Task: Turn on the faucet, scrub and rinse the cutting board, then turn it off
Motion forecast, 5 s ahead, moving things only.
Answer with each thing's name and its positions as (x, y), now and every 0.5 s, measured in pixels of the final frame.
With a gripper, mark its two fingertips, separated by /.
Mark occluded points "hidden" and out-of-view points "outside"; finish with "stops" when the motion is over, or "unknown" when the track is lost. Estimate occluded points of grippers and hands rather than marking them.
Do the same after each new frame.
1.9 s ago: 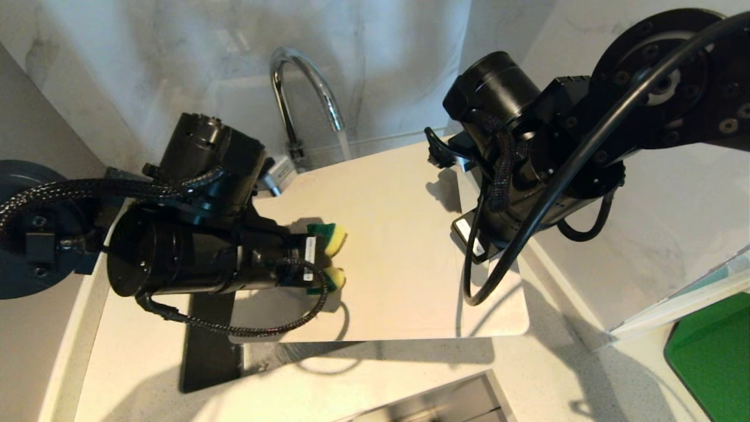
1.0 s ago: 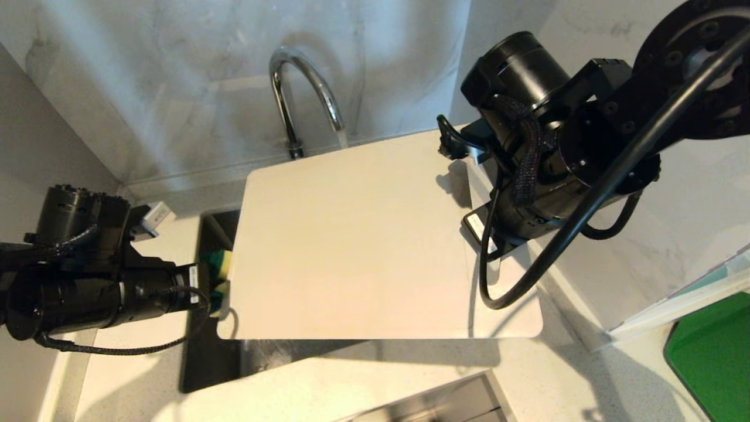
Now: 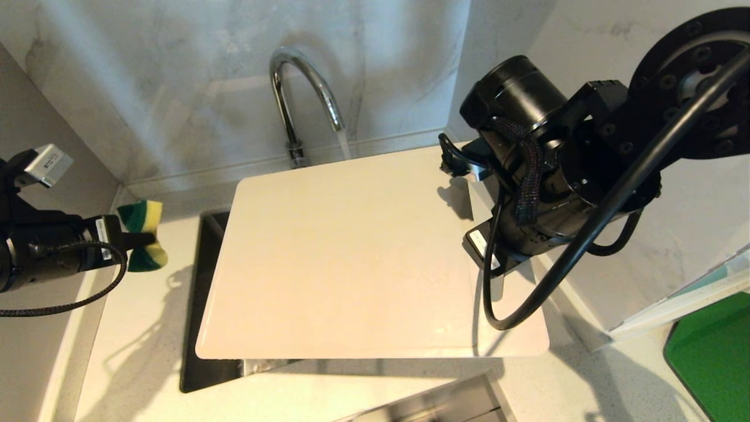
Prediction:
green and yellow sponge: (143, 236) (117, 311) (115, 370) (128, 372) (140, 370) stops
beige cutting board: (366, 257) (362, 261) (359, 263) (357, 261) (358, 261) (359, 263) (362, 263) (367, 262) (373, 265) (377, 269) (380, 275)
robot's left gripper: (146, 243)/(148, 243) (119, 318)/(121, 317) (104, 382)/(106, 381) (129, 374)/(130, 374) (138, 377)/(140, 377) (119, 370)/(154, 365) (79, 324)/(136, 316) (40, 312)/(53, 311) outside outside outside
robot's right gripper: (487, 256)/(508, 244) (481, 258)/(502, 247) (479, 262)/(500, 251) (482, 262)/(502, 251) (482, 262)/(502, 251) (482, 264)/(502, 253) (483, 264)/(503, 253) (490, 263)/(511, 252) (496, 265)/(517, 254) (501, 273)/(523, 262) (503, 277)/(524, 266)

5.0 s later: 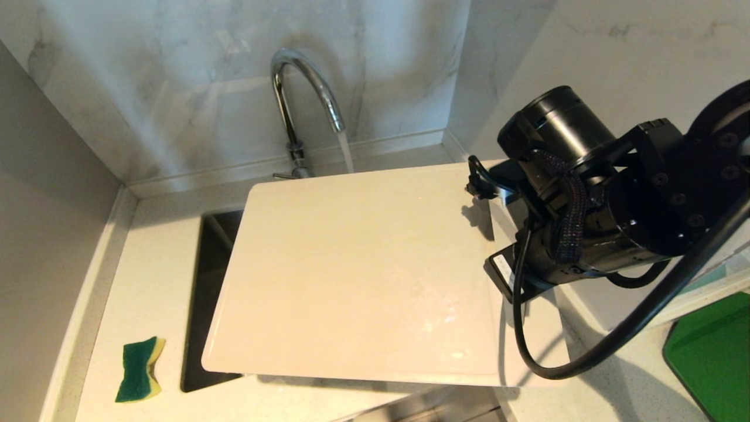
beige cutting board: (380, 275) (395, 277) (410, 274) (443, 276) (467, 267) (484, 272) (494, 278) (496, 282) (484, 293) (478, 300) (479, 304)
robot's right gripper: (503, 277)/(524, 266) (514, 281)/(535, 270) (527, 284)/(550, 275) (558, 302)/(585, 296) (550, 331)/(579, 340) (569, 362)/(601, 376) (574, 367)/(605, 386) (565, 369)/(594, 390) (544, 376)/(569, 396) (533, 384)/(557, 405) (533, 393)/(557, 414)

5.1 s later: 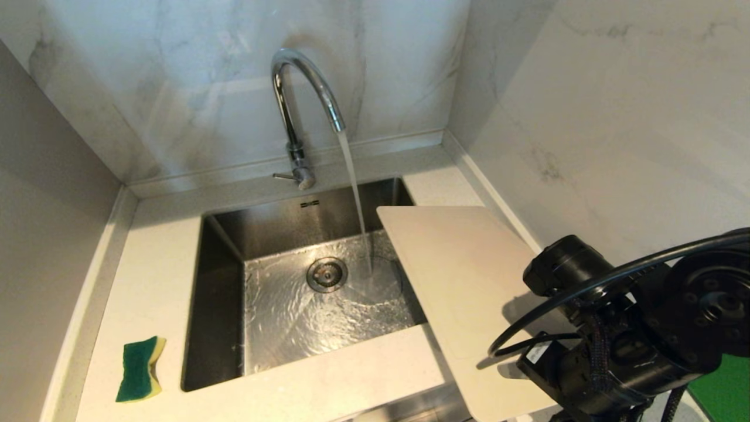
beige cutting board: (479, 306) (472, 318) (471, 331) (469, 336) (465, 331) (460, 329) (458, 331) (456, 332) (456, 333) stops
robot's right gripper: (530, 394)/(554, 415) (521, 403)/outside (519, 420)/outside outside outside outside outside outside outside outside outside

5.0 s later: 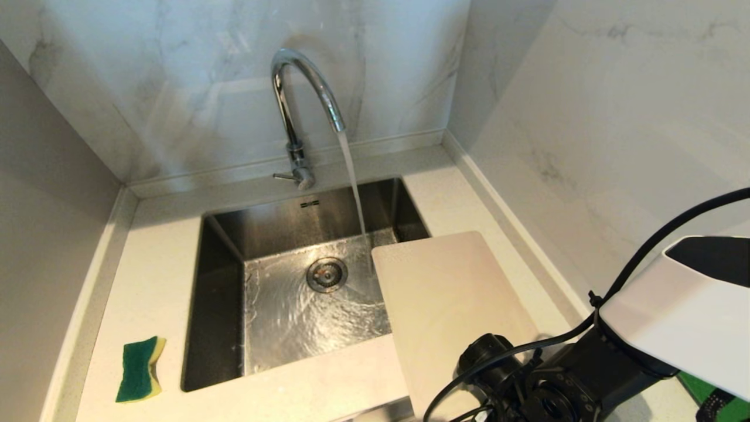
robot's right gripper: outside outside outside outside (482, 420)/outside (480, 410)/outside (497, 385)/outside (577, 364)/(612, 392) (662, 352)/(663, 352) (722, 407)/(723, 407) outside

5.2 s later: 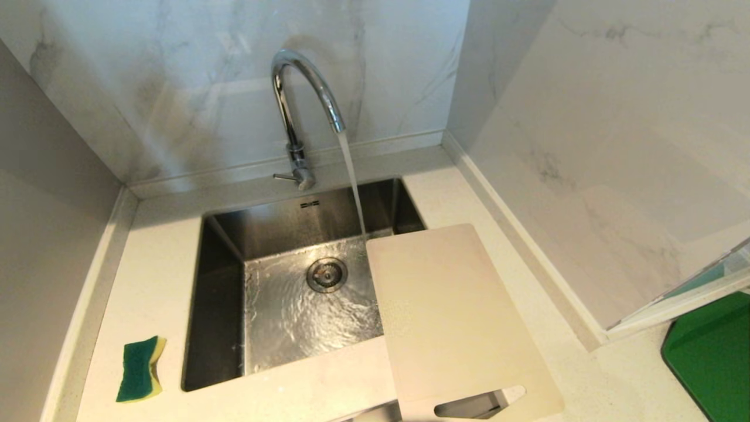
robot's left gripper: outside outside outside outside outside outside outside outside (62, 148)/(64, 148) (165, 160)/(166, 160) (228, 181)/(229, 181)

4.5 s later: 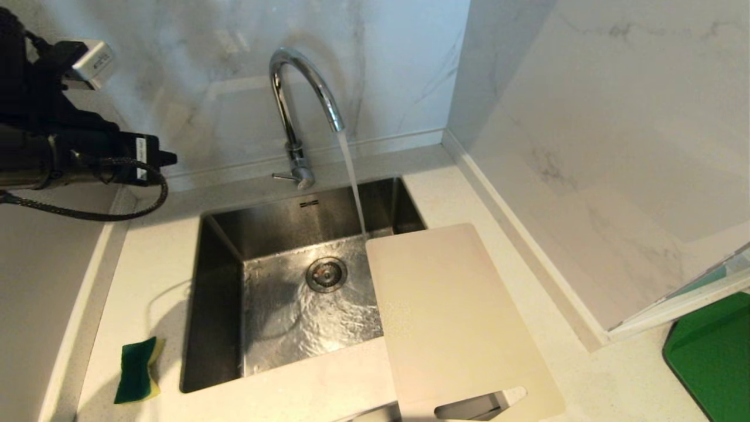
robot's left gripper: (170, 160)/(172, 161) (231, 183)/(232, 184) (266, 213)/(267, 214) (284, 199)/(285, 200) (287, 189)/(288, 189) (291, 183)/(292, 183) (282, 175)/(283, 175) (273, 162)/(274, 162) (266, 162)/(267, 162) (264, 178)/(265, 178) (273, 180)/(274, 180)

